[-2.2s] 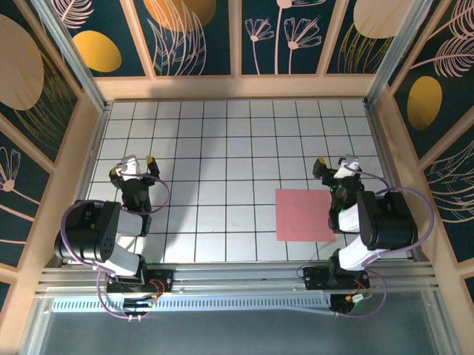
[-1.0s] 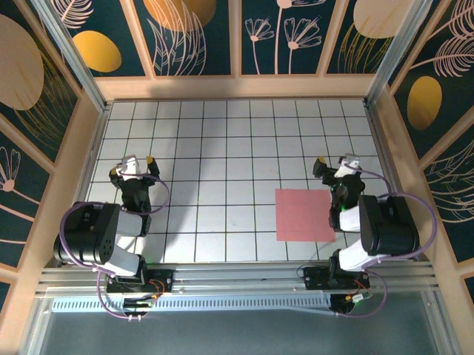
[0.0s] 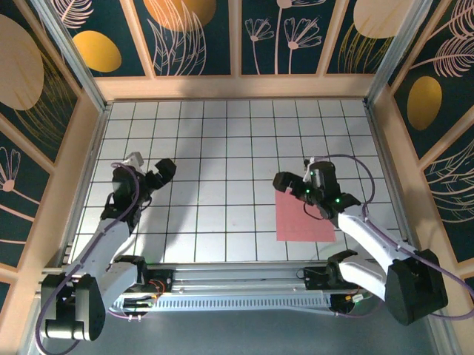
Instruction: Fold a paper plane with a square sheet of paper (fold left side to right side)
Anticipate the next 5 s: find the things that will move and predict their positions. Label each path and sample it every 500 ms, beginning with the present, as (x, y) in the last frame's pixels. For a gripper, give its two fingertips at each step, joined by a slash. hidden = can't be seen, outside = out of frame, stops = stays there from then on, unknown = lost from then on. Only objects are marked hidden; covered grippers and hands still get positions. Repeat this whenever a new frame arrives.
pink square paper: (304, 215) (304, 215) (286, 208) (253, 199) (242, 197) (241, 197) (241, 197) (242, 197) (242, 197) (240, 195) (241, 192)
robot's left gripper: (154, 174)/(171, 162) (172, 186)/(188, 174) (170, 181)/(186, 170) (169, 177)/(185, 165) (169, 178)/(185, 166) (191, 190)/(203, 182) (216, 203)/(224, 200) (220, 209)/(227, 206) (220, 212)/(227, 208) (221, 211)/(227, 208) (216, 202)/(226, 198)
robot's right gripper: (276, 180)/(296, 188) (268, 206)/(287, 215) (249, 202)/(267, 210) (216, 192)/(234, 200) (207, 187)/(225, 195) (241, 173)/(263, 178) (243, 175)/(267, 176) (243, 177)/(267, 177) (240, 183)/(262, 181) (237, 194)/(254, 191) (242, 192)/(250, 191)

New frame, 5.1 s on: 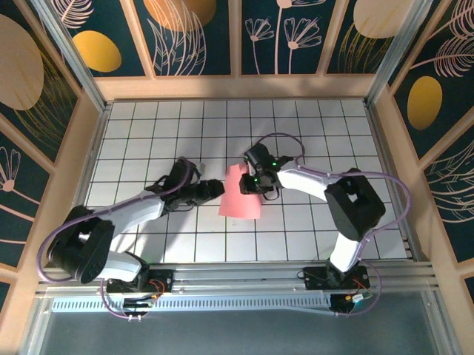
pink square paper: (241, 191) (254, 173) (244, 168) (236, 167) (236, 166) (237, 167) (239, 180) (234, 198) (233, 198) (237, 197) (242, 197)
robot's left gripper: (212, 195)/(223, 190) (199, 168)/(210, 165) (209, 161)/(215, 166) (217, 162)/(219, 166) (218, 162)/(219, 164) (218, 163)/(218, 164) (220, 176)/(220, 176) (213, 198)/(213, 198) (212, 194)/(213, 194) (212, 194)/(218, 193) (229, 189)/(237, 186)
robot's right gripper: (244, 190)/(251, 189) (250, 167)/(255, 167) (239, 168)/(240, 166) (228, 170)/(229, 168) (234, 167)/(237, 165) (237, 163)/(240, 162) (245, 160)/(256, 158) (258, 179)/(266, 181) (256, 197)/(257, 197) (255, 202)/(255, 202) (255, 201)/(255, 201)

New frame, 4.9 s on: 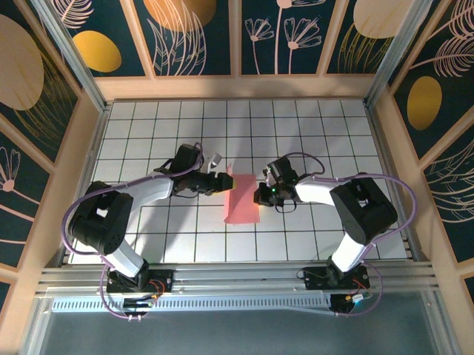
robot's left gripper: (226, 189)/(235, 186) (238, 192)/(241, 191) (239, 192)/(239, 192) (240, 193)/(240, 193) (240, 193)/(240, 193) (239, 192)/(240, 192) (226, 183)/(235, 182) (228, 197)/(237, 196) stops
robot's right gripper: (255, 201)/(255, 201) (254, 201)/(255, 201) (254, 197)/(255, 198) (251, 189)/(258, 193) (244, 195)/(249, 197) (245, 193)/(246, 193) (251, 195)/(251, 195) (253, 196)/(254, 196) (254, 196)/(255, 196) (258, 189)/(266, 192) (264, 185)/(273, 188)

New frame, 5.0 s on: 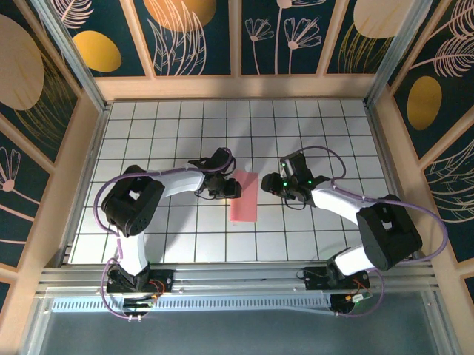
robot's left gripper: (230, 196)/(238, 196) (230, 196)/(238, 196) (230, 196)/(238, 196) (230, 196)/(238, 196) (230, 196)/(238, 196) (230, 196)/(238, 196) (230, 196)/(238, 196) (230, 196)/(238, 196) (228, 194)/(240, 194) (236, 185)/(236, 185) (238, 197)/(238, 197)
robot's right gripper: (264, 185)/(273, 188) (264, 186)/(274, 189) (264, 186)/(274, 189) (264, 186)/(273, 190) (262, 189)/(272, 192) (261, 190)/(270, 194) (255, 193)/(258, 194) (251, 201)/(251, 201) stops

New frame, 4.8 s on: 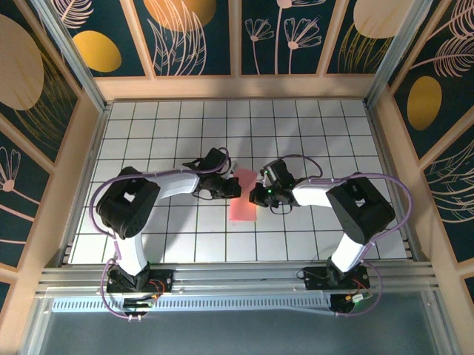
robot's left gripper: (239, 195)/(239, 195) (236, 198)/(236, 198) (227, 198)/(227, 198) (231, 195)/(231, 195) (235, 200)/(235, 200) (235, 200)/(235, 200) (235, 200)/(235, 200) (235, 200)/(235, 200) (233, 204)/(233, 204) (228, 217)/(228, 217) (235, 202)/(235, 202)
robot's right gripper: (250, 201)/(251, 201) (251, 201)/(251, 201) (250, 201)/(251, 201) (250, 201)/(251, 201) (250, 201)/(250, 201) (250, 200)/(250, 200) (246, 197)/(246, 197) (238, 190)/(238, 190) stops

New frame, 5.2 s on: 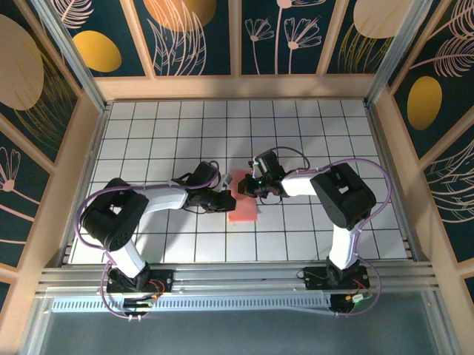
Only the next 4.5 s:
robot's left gripper: (235, 208)/(235, 208) (234, 213)/(234, 213) (231, 223)/(231, 223) (231, 201)/(231, 201) (232, 203)/(232, 203) (233, 203)/(233, 203) (234, 207)/(234, 207) (235, 206)/(235, 206) (238, 196)/(238, 196) (236, 196)/(236, 196)
robot's right gripper: (239, 191)/(239, 191) (239, 192)/(239, 192) (239, 192)/(239, 192) (239, 192)/(239, 192) (239, 192)/(239, 192) (240, 188)/(244, 190) (246, 210)/(246, 210) (248, 217)/(248, 217) stops

